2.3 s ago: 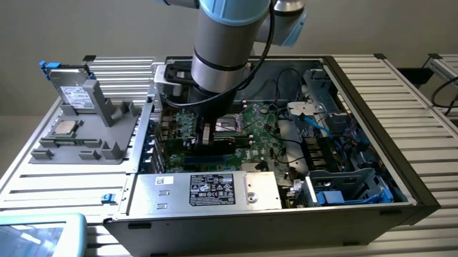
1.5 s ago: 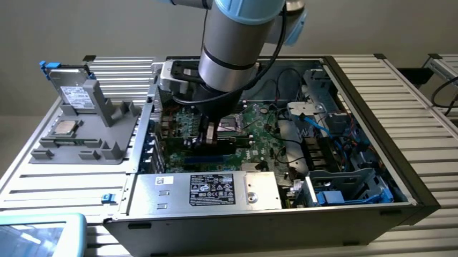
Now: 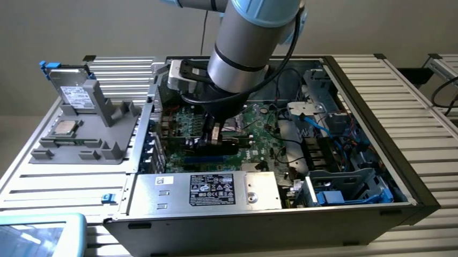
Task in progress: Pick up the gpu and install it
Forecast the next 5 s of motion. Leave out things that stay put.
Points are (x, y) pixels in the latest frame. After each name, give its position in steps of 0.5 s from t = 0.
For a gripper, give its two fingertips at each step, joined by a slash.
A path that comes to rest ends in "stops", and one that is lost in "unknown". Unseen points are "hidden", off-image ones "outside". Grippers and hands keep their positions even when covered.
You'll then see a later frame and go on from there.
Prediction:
gripper: (203, 140)/(203, 147) (203, 140)/(203, 147) (205, 139)/(204, 147) (206, 139)/(205, 146) (201, 137)/(200, 145) (197, 136)/(196, 143) (193, 134)/(192, 141) (196, 134)/(195, 141) (198, 133)/(197, 141) (201, 132)/(200, 139) (202, 131)/(201, 138)

